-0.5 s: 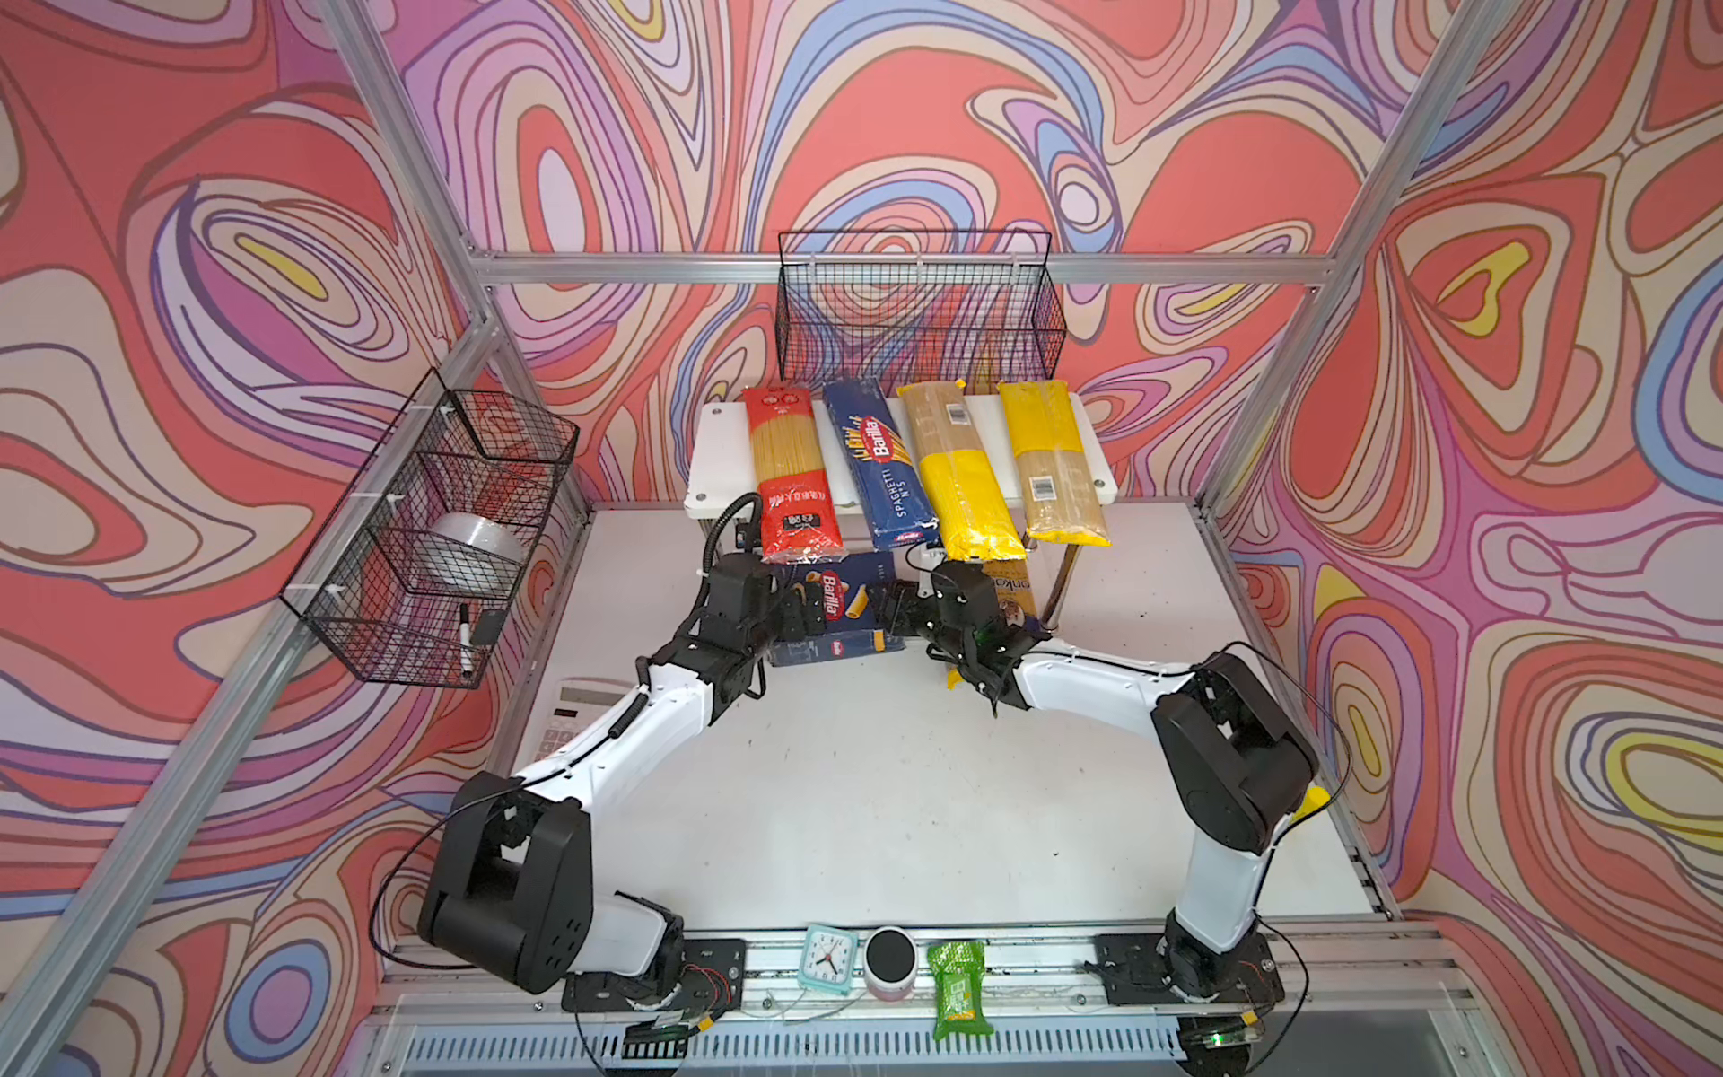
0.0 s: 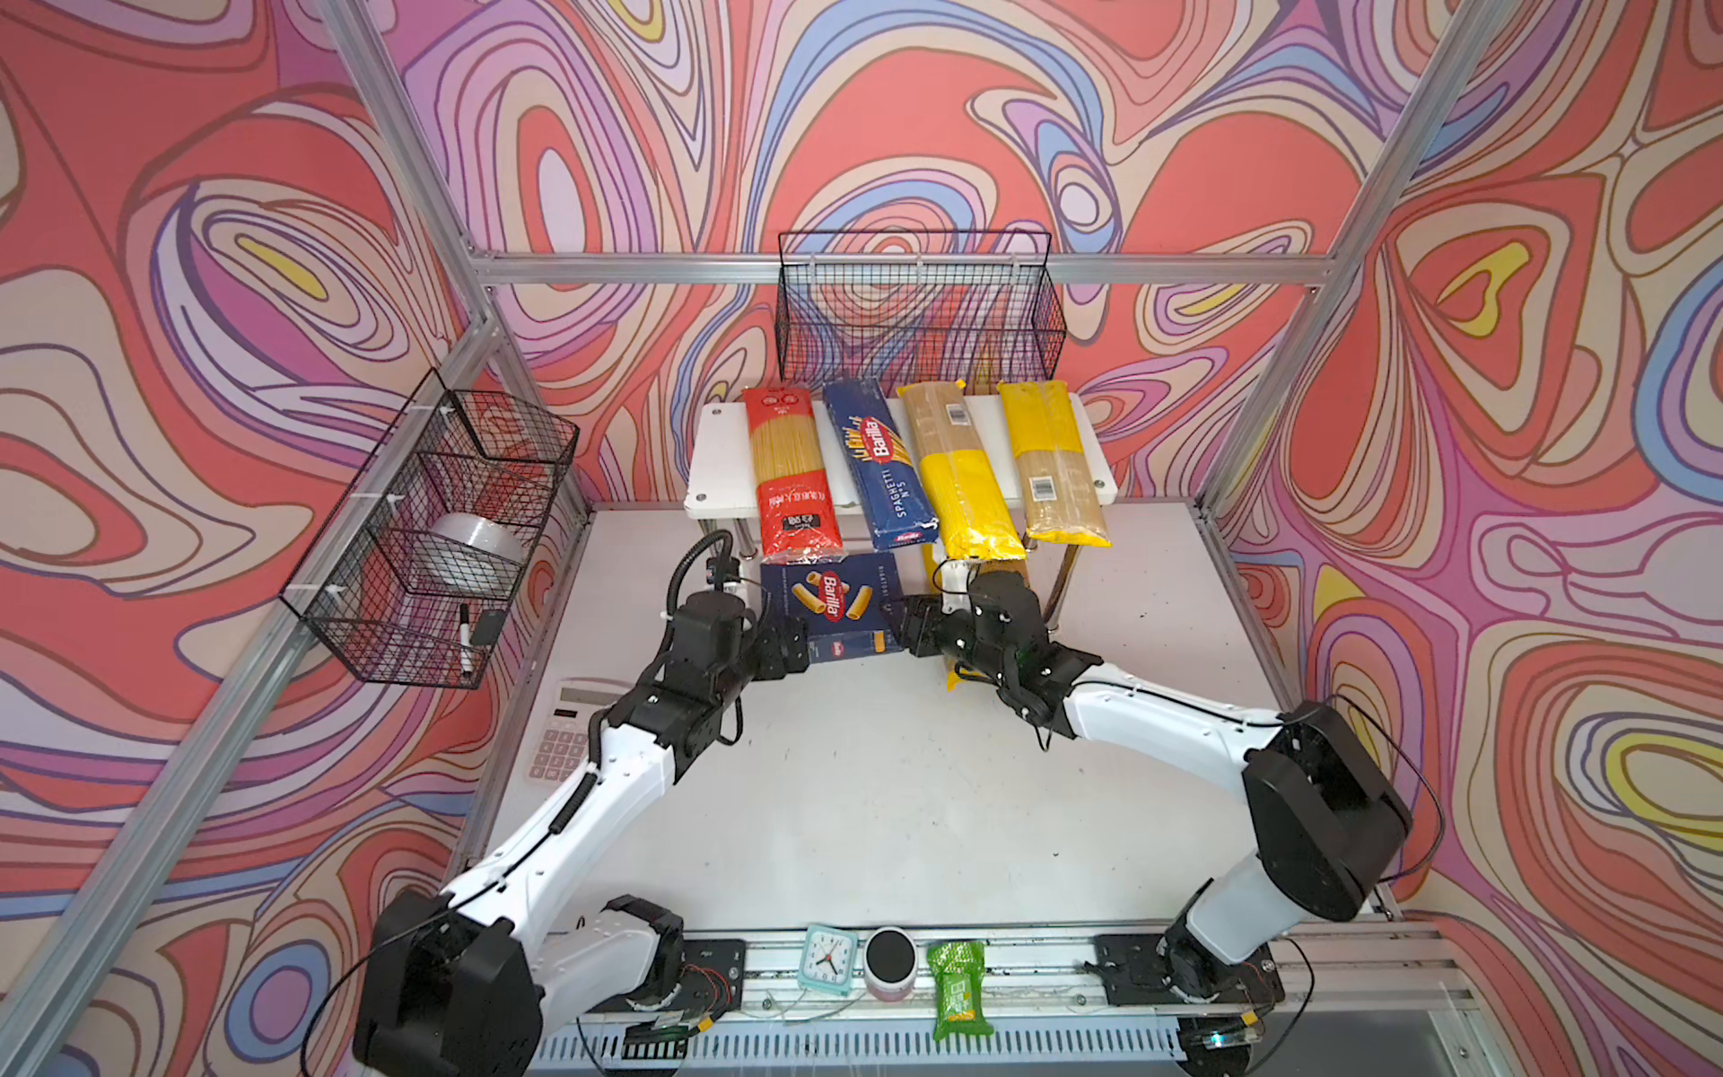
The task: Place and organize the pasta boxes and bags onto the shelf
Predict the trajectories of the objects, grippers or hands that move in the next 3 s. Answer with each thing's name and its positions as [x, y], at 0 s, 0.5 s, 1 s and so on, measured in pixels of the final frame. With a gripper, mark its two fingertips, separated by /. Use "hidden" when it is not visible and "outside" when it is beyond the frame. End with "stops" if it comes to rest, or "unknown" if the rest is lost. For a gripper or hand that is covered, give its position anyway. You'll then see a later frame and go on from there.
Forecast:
robot's left gripper: [738, 626]/[805, 621] [698, 694]/[768, 684] [665, 720]/[735, 701] [661, 716]/[732, 699] [650, 699]/[723, 683] [621, 701]/[690, 684] [647, 666]/[712, 658]
robot's right gripper: [878, 604]/[904, 603] [819, 680]/[840, 672] [782, 674]/[801, 668] [768, 645]/[790, 638] [813, 662]/[838, 653] [1019, 619]/[1055, 616] [1079, 649]/[1141, 651]

